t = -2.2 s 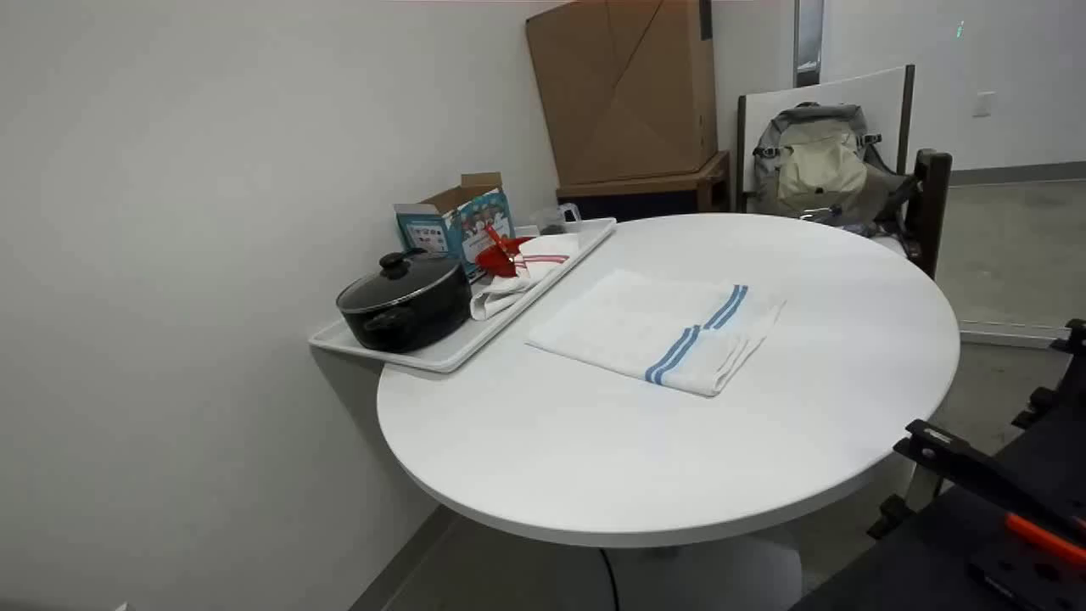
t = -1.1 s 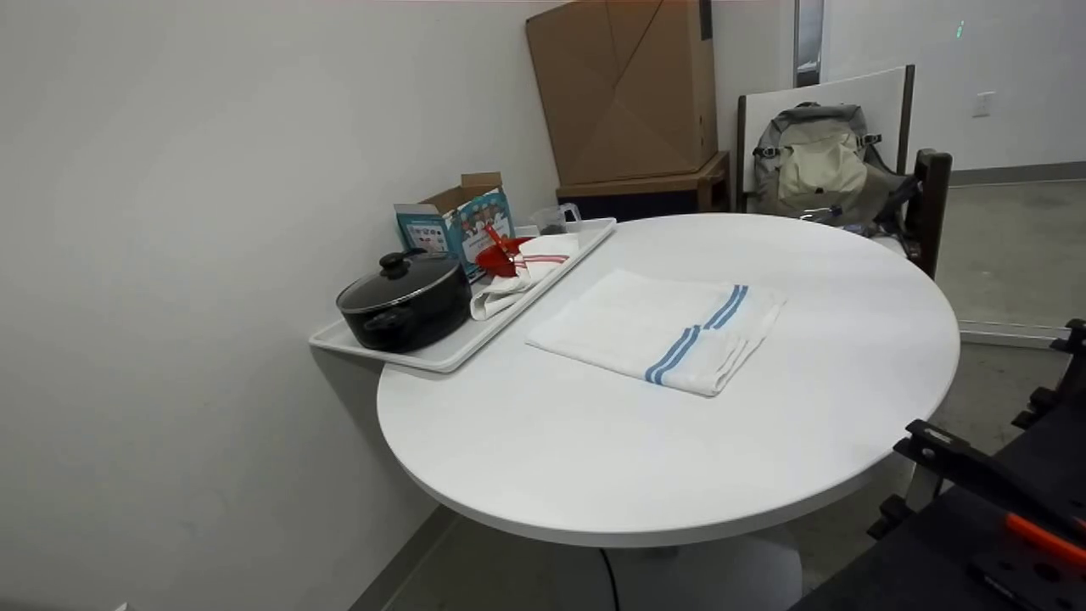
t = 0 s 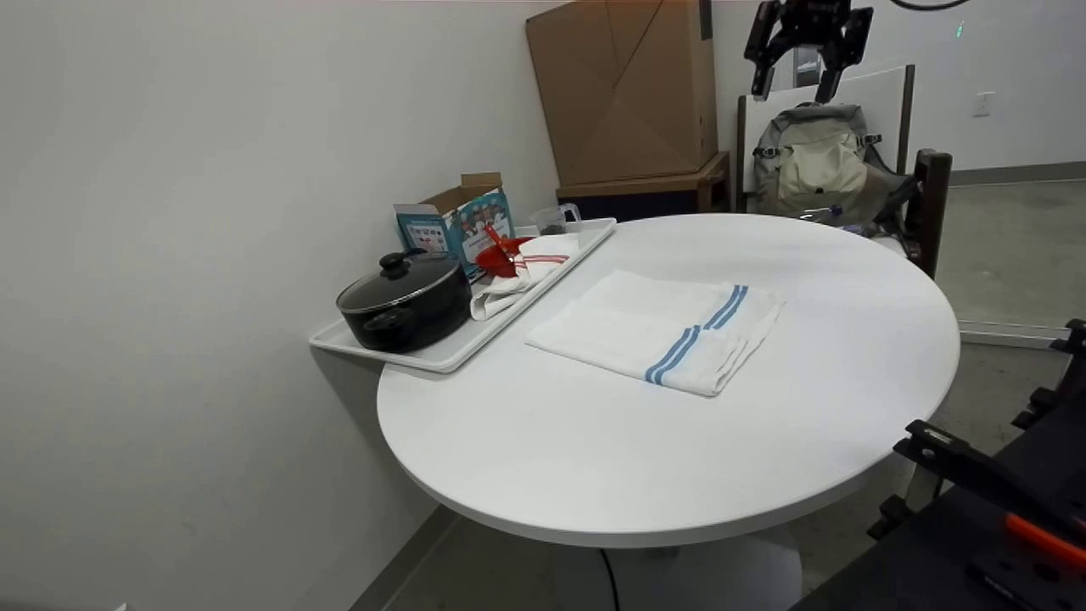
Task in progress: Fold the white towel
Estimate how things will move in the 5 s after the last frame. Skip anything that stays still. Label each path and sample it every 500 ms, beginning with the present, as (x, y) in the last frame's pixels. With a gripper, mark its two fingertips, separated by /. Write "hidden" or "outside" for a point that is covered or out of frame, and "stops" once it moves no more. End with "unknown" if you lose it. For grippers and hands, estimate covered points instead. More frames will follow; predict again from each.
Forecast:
white towel with blue stripes: (660, 329) (660, 329) (660, 329) (660, 329) (660, 329) (660, 329) (660, 329) (662, 329) (666, 326) (673, 318) (691, 303)
gripper: (823, 103)/(765, 103) (803, 168)/(749, 169) (790, 218)/(739, 221) (804, 247)/(754, 254) (810, 263)/(763, 273) (808, 272)/(765, 284) (804, 277)/(764, 289) (795, 294)/(764, 305) (776, 299)/(769, 301) (772, 280)/(764, 283) (772, 244)/(764, 245)

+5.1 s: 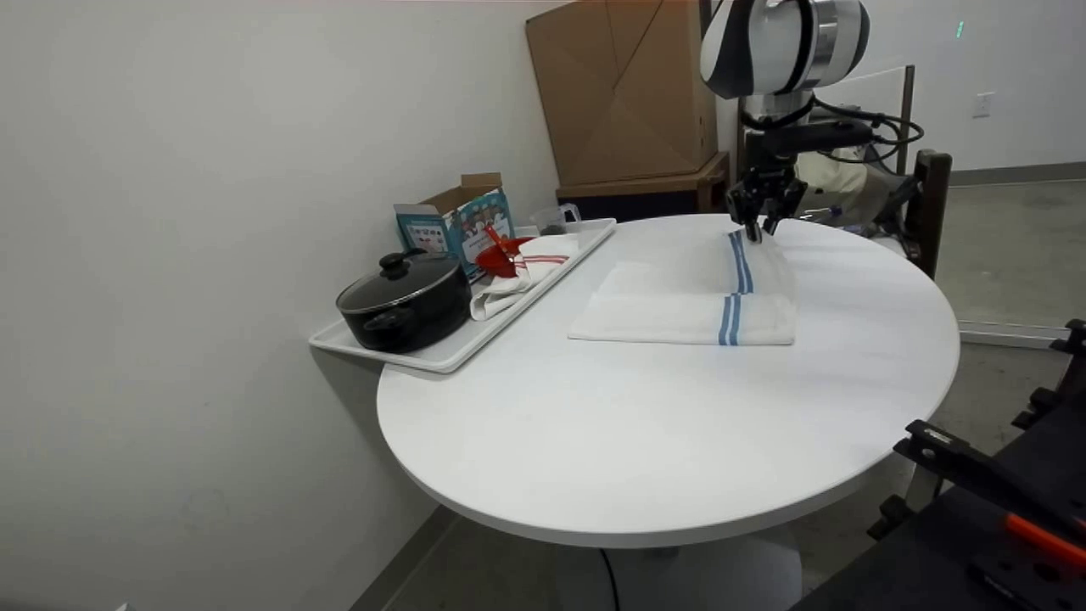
white towel with blue stripes: (696, 299) (689, 308) (691, 327) (714, 363) (725, 368) stops
gripper: (766, 243)/(758, 245) (704, 263)/(696, 264) (703, 299)/(696, 301) (817, 363)/(812, 370) (830, 348)/(827, 374) (837, 316)/(866, 349) (818, 333)/(843, 374) (826, 341)/(857, 388) (812, 349)/(846, 400) (807, 358)/(845, 409) (791, 354)/(832, 403)

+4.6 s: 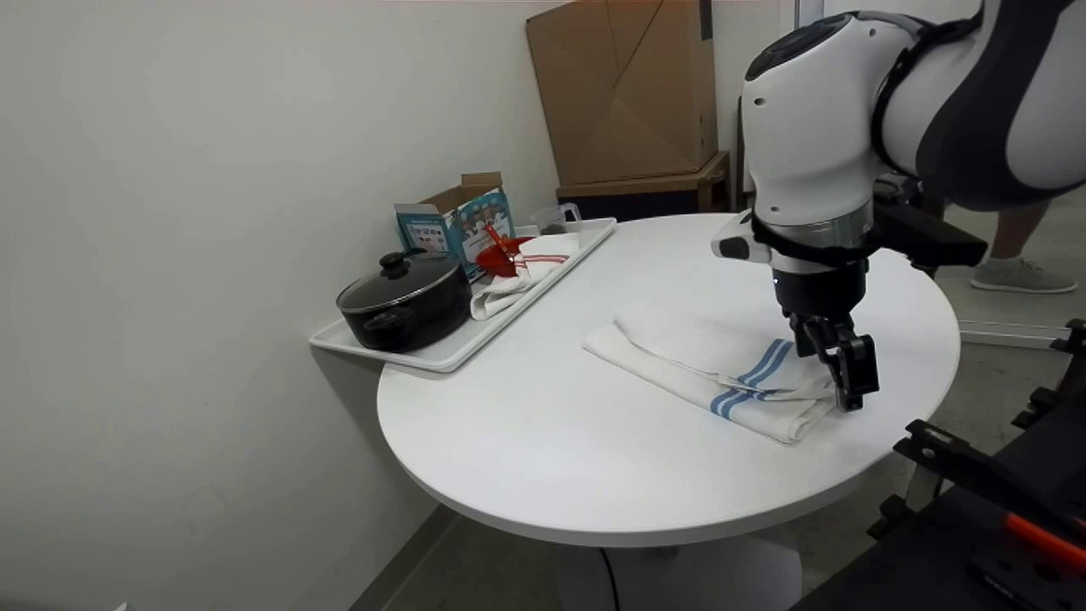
white towel with blue stripes: (725, 368) (725, 368) (725, 368) (733, 370) (747, 355) (762, 338) (778, 320) (791, 287) (789, 252) (779, 255) (778, 266)
gripper: (806, 358)/(845, 408) (786, 353)/(826, 402) (796, 369)/(838, 418) (806, 385)/(828, 415) (848, 399)/(849, 403) (836, 354)/(837, 360) (836, 306)/(837, 310) (857, 252)/(858, 256) (834, 196)/(833, 199) (812, 182)/(810, 184) (819, 222)/(817, 224)

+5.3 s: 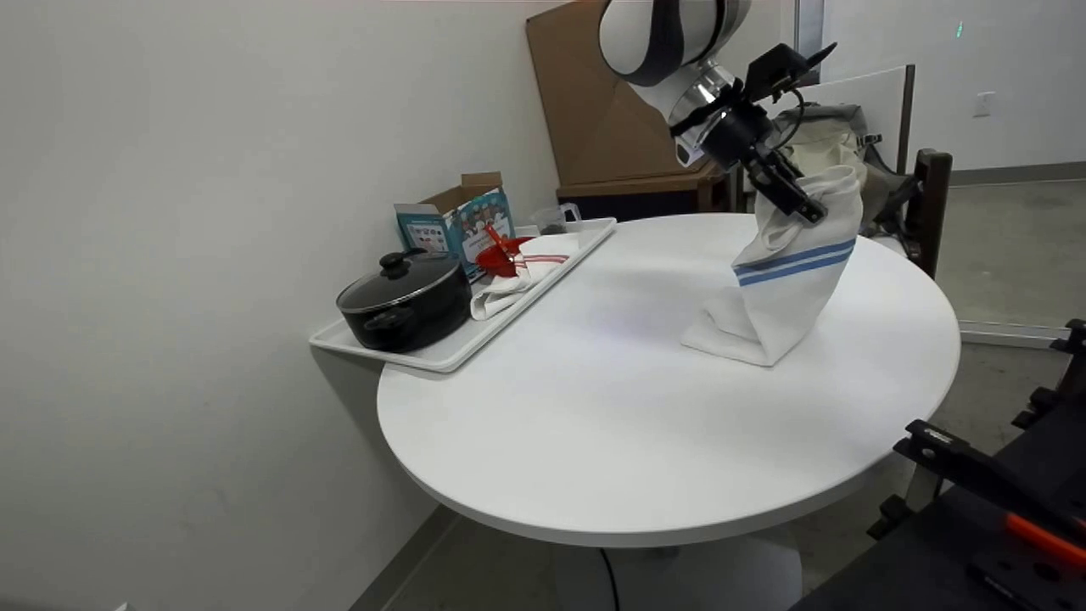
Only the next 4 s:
white towel with blue stripes: (782, 277) (804, 286) (815, 294) (816, 298) (814, 300) (812, 303) stops
gripper: (831, 223)/(830, 225) (857, 222)/(859, 222) (874, 225)/(878, 224) (829, 219)/(834, 217) (819, 222)/(829, 216) (802, 242)/(843, 220) (771, 250)/(828, 227) (790, 212)/(841, 194) (836, 151)/(874, 130)

